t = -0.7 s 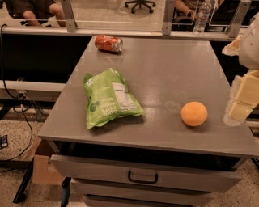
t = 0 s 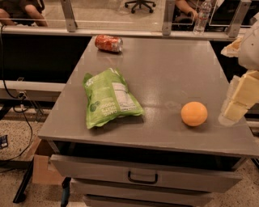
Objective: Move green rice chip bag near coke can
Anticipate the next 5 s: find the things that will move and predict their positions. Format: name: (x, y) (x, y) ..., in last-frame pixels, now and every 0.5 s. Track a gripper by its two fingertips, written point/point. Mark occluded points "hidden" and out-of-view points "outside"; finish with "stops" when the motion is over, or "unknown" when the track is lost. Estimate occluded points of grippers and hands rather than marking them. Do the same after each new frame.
green rice chip bag: (110, 98) (110, 98) (110, 98) (110, 98) (110, 98) (110, 98) (110, 98) (110, 98) (110, 98) (108, 97) (104, 93)
robot gripper: (223, 122)/(222, 52) (197, 120)/(203, 57) (170, 117)/(184, 62) (150, 115)/(171, 65) (145, 115)/(170, 64) (138, 114)/(166, 63) (127, 116)/(156, 68) (118, 119)/(145, 73) (112, 121)/(136, 79) (108, 120)/(127, 84) (108, 114)/(120, 89)

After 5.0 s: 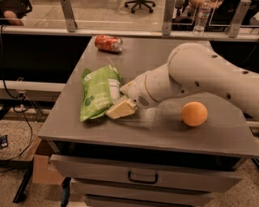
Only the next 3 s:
green rice chip bag: (104, 93) (101, 87) (103, 76) (111, 63) (113, 58) stops
robot gripper: (108, 114)/(120, 89) (107, 103)/(116, 88) (106, 89)/(116, 79) (111, 71)/(118, 64) (112, 64)/(118, 57) (110, 65)/(120, 52) (108, 72)/(132, 44)

